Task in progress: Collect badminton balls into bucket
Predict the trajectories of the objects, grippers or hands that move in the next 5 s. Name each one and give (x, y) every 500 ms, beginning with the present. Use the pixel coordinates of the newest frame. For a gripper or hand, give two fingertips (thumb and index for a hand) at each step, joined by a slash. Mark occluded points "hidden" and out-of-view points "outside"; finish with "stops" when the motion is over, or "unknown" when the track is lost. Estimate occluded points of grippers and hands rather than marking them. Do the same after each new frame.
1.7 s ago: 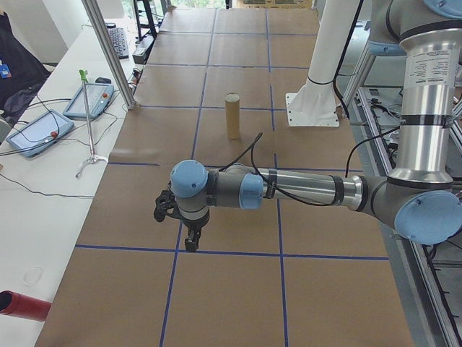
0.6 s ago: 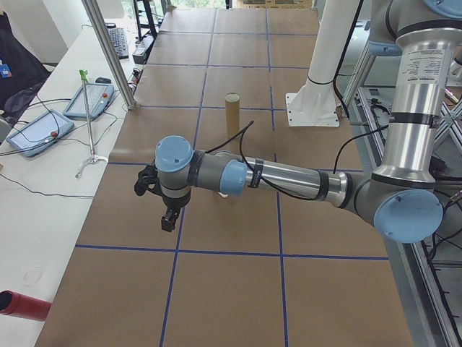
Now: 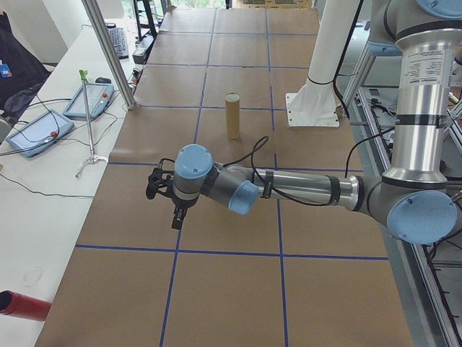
white shuttlecock: hidden hidden hidden (219, 190) (219, 190) hidden hidden hidden hidden hidden (219, 135)
black gripper: (176, 229)/(178, 225) (202, 218)/(205, 213) (220, 205)/(222, 199) (220, 192)/(220, 184) (219, 191)/(220, 184) (220, 187)/(221, 181) (220, 182)/(221, 178) (221, 178)/(222, 174) (220, 163)/(221, 160) (219, 148)/(220, 145) (219, 132)/(219, 130)

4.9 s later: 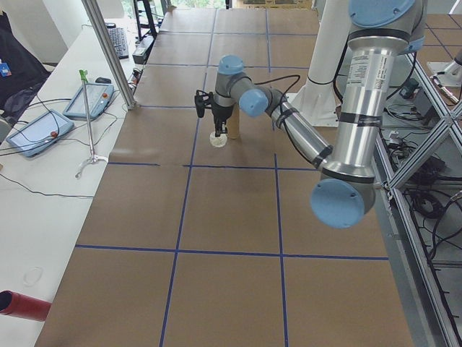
white shuttlecock: (218, 139) (222, 118) (226, 97) (229, 86) (230, 87) (231, 90) (231, 94) (232, 97) hidden hidden (232, 97)
black gripper: (218, 137)/(219, 134) (222, 116)/(222, 113) (225, 95)/(226, 92) (228, 83)/(229, 81) (229, 83)/(229, 80) (223, 86)/(224, 83) (216, 90)/(217, 86) (205, 103)/(208, 98) (182, 141)/(192, 129) (161, 180)/(176, 161) (171, 225)/(180, 216)

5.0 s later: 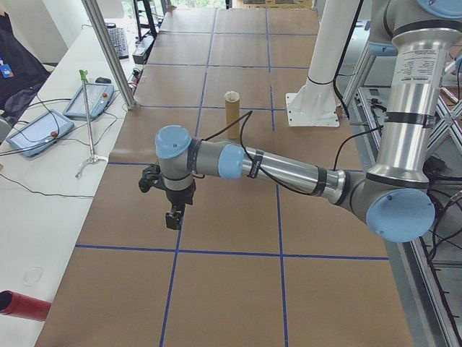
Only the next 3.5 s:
black gripper: (172, 229)/(180, 220) (186, 249)/(192, 241) (195, 263)/(199, 257) (192, 266)/(195, 260) (191, 262)/(193, 257) (191, 260)/(193, 255) stops
hand on the left: outside outside outside outside (18, 87)/(21, 92) (39, 80)/(43, 89) (60, 74)/(65, 86) (75, 69)/(81, 84)
hand on the right: outside outside outside outside (25, 50)/(23, 53) (42, 55)/(43, 60) (58, 61)/(63, 66) (70, 64)/(77, 71)

